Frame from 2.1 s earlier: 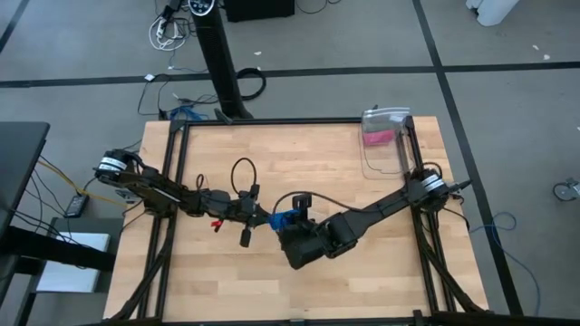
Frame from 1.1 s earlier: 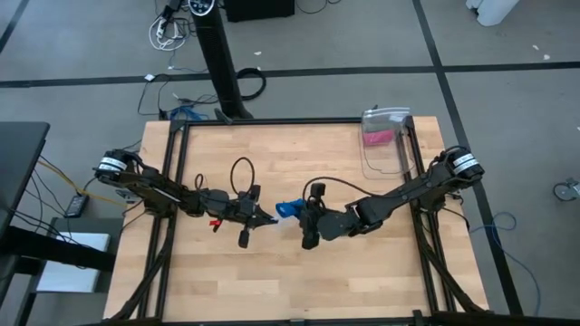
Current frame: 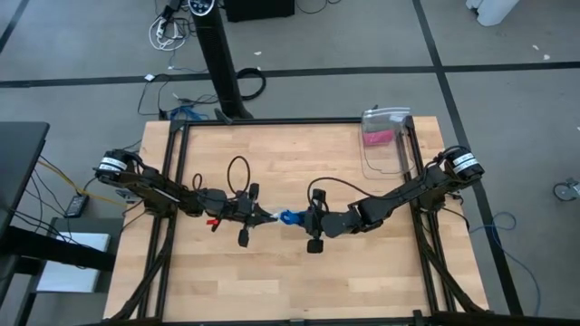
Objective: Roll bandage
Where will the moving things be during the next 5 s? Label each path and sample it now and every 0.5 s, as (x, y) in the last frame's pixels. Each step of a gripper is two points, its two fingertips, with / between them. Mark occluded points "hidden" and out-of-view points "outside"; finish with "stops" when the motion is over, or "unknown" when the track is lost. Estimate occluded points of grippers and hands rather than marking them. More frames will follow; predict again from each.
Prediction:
blue bandage: (292, 217) (293, 217) (296, 221) (298, 223) (300, 224) (301, 224) (302, 223) (303, 225) stops
clear zip bag: (281, 217) (281, 216) (283, 220) (286, 222) (290, 223) (294, 224) (295, 225) (292, 228) stops
robot's left gripper: (277, 220)/(277, 220) (277, 221)/(277, 221) (276, 227)/(276, 227) (286, 231)/(286, 231) (286, 223)/(285, 223) stops
robot's right gripper: (293, 219)/(293, 217) (295, 219)/(295, 217) (298, 221)/(299, 218) (302, 225)/(302, 222) (304, 229)/(304, 226) (302, 229)/(301, 227) (300, 235)/(300, 220) (304, 234)/(305, 222) (302, 238)/(305, 218) (305, 238)/(306, 222) (303, 240)/(304, 225)

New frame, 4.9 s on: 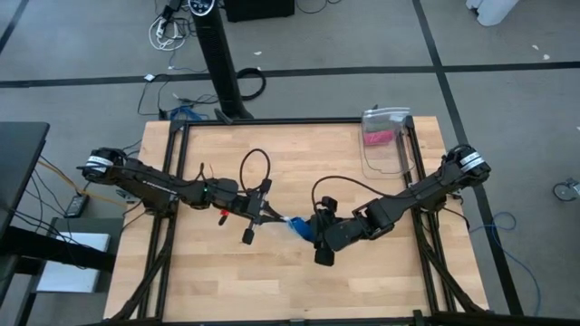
blue bandage: (302, 229) (302, 229) (303, 228) (303, 227) (302, 226) (299, 225) (297, 225) (295, 225) (285, 233) (282, 226) (279, 223)
clear zip bag: (289, 229) (289, 229) (290, 229) (291, 228) (291, 228) (290, 228) (289, 228) (287, 228) (280, 232) (278, 229) (276, 227)
robot's left gripper: (285, 220)/(285, 220) (286, 221)/(285, 221) (285, 221)/(285, 221) (285, 222)/(285, 222) (286, 221)/(286, 221) (286, 220)/(286, 220) (281, 220)/(281, 220) (280, 220)/(280, 221) (280, 220)/(280, 220) (272, 221)/(272, 221) (260, 219)/(260, 219)
robot's right gripper: (303, 239)/(305, 225) (302, 241)/(304, 223) (300, 241)/(303, 219) (305, 230)/(307, 218) (300, 224)/(300, 224) (290, 226)/(291, 225) (302, 237)/(303, 228) (303, 222)/(304, 221) (289, 230)/(289, 228) (308, 230)/(311, 219) (302, 238)/(305, 227)

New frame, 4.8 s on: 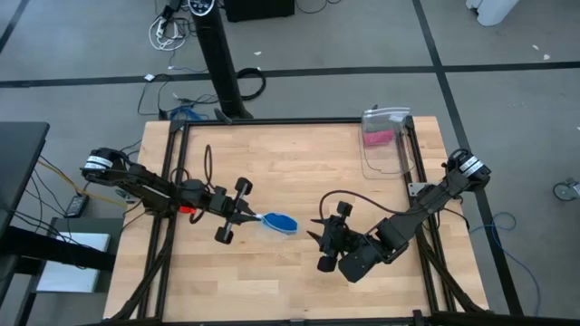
clear zip bag: (276, 227) (275, 227) (283, 227) (284, 223) (285, 218) (285, 220) (285, 223) (285, 217) stops
robot's left gripper: (261, 219)/(261, 219) (258, 218)/(257, 219) (263, 221)/(263, 221) (270, 224)/(270, 224) (269, 222)/(269, 222) (265, 217)/(265, 217) (266, 213)/(266, 213) (272, 210)/(272, 210) stops
robot's right gripper: (308, 231)/(312, 221) (299, 233)/(301, 226) (301, 231)/(301, 231) (304, 226)/(304, 226) (304, 219)/(304, 219) (302, 221)/(302, 221) (300, 224)/(301, 219) (294, 232)/(296, 217) (282, 223)/(283, 213) (278, 225)/(279, 212) (276, 220)/(277, 207)

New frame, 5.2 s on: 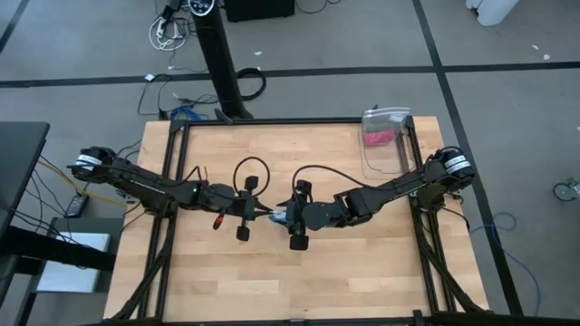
robot's right gripper: (275, 220)/(277, 206) (276, 222)/(277, 209) (275, 213)/(275, 207) (276, 212)/(276, 211) (278, 218)/(278, 214) (275, 215)/(276, 206) (275, 213)/(275, 212) (282, 215)/(282, 214) (296, 221)/(296, 220) (307, 224)/(307, 223) (316, 226)/(316, 224)

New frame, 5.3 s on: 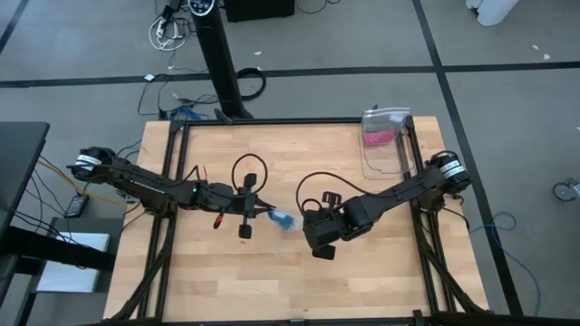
blue bandage: (281, 219) (282, 218) (284, 216) (300, 204) hidden hidden (372, 146) (376, 143) (378, 137) (378, 138) (379, 142)
clear zip bag: (287, 220) (289, 218) (291, 216) (306, 203) hidden (380, 149) (378, 144) (379, 139) stops
robot's left gripper: (275, 208)/(275, 209) (277, 207)/(276, 208) (278, 206)/(278, 207) (278, 204)/(278, 205) (273, 200)/(272, 206) (271, 202)/(270, 210) (271, 202)/(270, 210) (271, 200)/(270, 208) (272, 195)/(271, 203) (272, 189)/(271, 197) (272, 190)/(271, 198)
robot's right gripper: (316, 229)/(317, 223) (297, 221)/(299, 209) (294, 218)/(296, 208) (305, 203)/(305, 202) (342, 160)/(342, 160) (375, 125)/(375, 125) (380, 134)/(380, 134) (385, 128)/(385, 128) (386, 124)/(386, 124) (389, 121)/(389, 121) (385, 128)/(385, 127)

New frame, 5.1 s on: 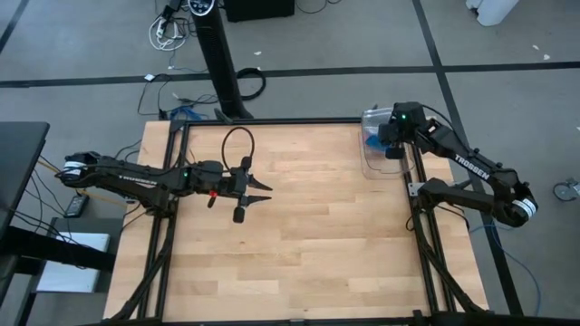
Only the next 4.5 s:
robot's left gripper: (272, 190)/(271, 198) (272, 186)/(271, 194) (259, 186)/(258, 191) (243, 195)/(243, 195) (224, 194)/(224, 194) (226, 195)/(225, 195) (227, 191)/(227, 191) (227, 187)/(227, 188) (228, 184)/(228, 184) (229, 180)/(229, 181)
robot's right gripper: (384, 129)/(384, 127) (382, 127)/(385, 119) (370, 120)/(374, 113) (324, 153)/(324, 152) (325, 175)/(325, 175) (339, 183)/(339, 183) (350, 186)/(350, 186) (360, 185)/(360, 185) stops

